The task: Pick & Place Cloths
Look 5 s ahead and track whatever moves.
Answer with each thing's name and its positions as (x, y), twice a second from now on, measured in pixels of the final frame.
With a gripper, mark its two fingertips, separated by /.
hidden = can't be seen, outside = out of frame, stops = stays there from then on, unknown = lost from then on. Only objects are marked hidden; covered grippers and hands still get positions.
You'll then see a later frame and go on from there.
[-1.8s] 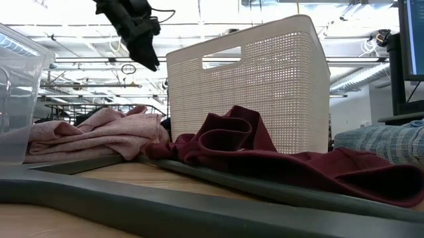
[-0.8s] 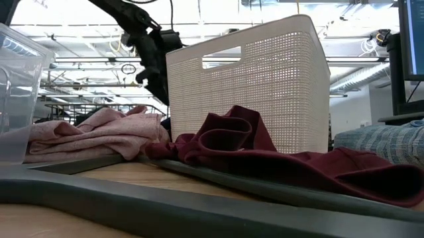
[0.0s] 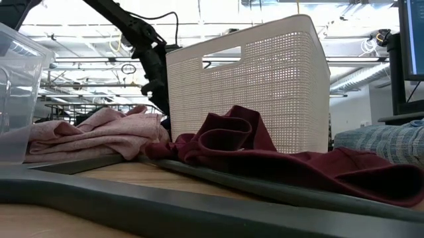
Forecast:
navy cloth: (174, 134) (174, 134) (174, 134) (174, 134) (174, 132) (178, 121) (184, 103) (155, 79) (126, 54) (109, 46) (113, 62)
black robot gripper: (172, 122)/(178, 117) (173, 126)/(179, 121) (175, 133)/(180, 130) (177, 135)/(180, 133) (178, 133)/(180, 132) (184, 93)/(186, 92) (191, 52)/(193, 50) outside outside outside outside

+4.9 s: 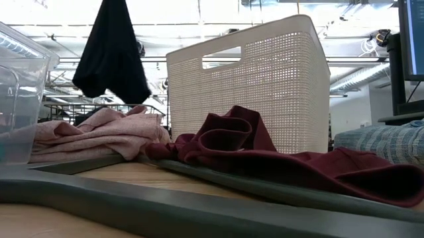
navy cloth: (111, 59) (117, 70) (123, 80) (116, 93) (121, 102) (123, 116) (121, 125) stops
black robot gripper: outside outside (129, 34)/(132, 33) (133, 61)/(135, 60) (147, 73)/(150, 73) (141, 96)/(143, 95) (132, 112)/(135, 111) (129, 111)/(134, 111) (132, 85)/(141, 84) (139, 46)/(147, 37) outside

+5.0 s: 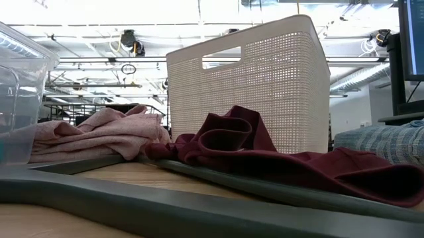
maroon cloth: (284, 160) (284, 160) (284, 160) (284, 160) (284, 160) (284, 160) (286, 161) (284, 161) (276, 158) (267, 145) (257, 124)
black robot gripper: outside (182, 25)/(187, 21) (194, 33)/(200, 28) (204, 52)/(210, 48) (209, 85)/(217, 80) (218, 112)/(227, 108) (213, 138)/(223, 133) (205, 142)/(215, 137) (204, 134)/(211, 131) (216, 91)/(222, 88) (215, 24)/(220, 22)

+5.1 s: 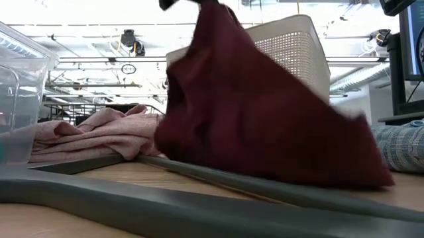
maroon cloth: (255, 119) (193, 67) hidden hidden hidden (106, 23) (126, 36) (131, 50) (115, 71) (111, 74) (108, 89)
black robot gripper: (213, 8)/(218, 6) outside outside outside outside outside outside outside (116, 15)/(119, 14) (115, 25)/(118, 24) (108, 51)/(110, 51)

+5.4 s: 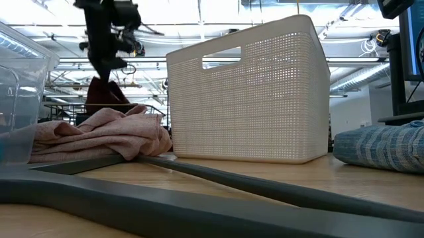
maroon cloth: (106, 102) (104, 112) stops
black robot gripper: (104, 83)/(107, 82) (96, 109)/(99, 109) (97, 111)/(102, 110) (102, 102)/(114, 100) (123, 81)/(137, 77) (126, 68)/(141, 60) (121, 63)/(137, 53) (104, 79)/(120, 75) (84, 97)/(102, 97) (78, 110)/(97, 108) (62, 123)/(87, 121)

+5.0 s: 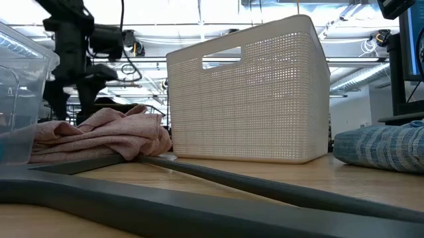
pink cloth: (95, 136) (95, 136) (95, 136) (95, 136) (95, 135) (95, 134) (98, 111) (103, 81) (108, 52) (136, 71) (142, 59)
black robot gripper: (62, 123)/(87, 121) (58, 129)/(83, 127) (55, 135)/(80, 133) (55, 139)/(77, 137) (58, 138)/(74, 136) (62, 137)/(71, 136) (70, 101)/(78, 100) (80, 56)/(86, 55) (89, 11)/(94, 10) outside outside

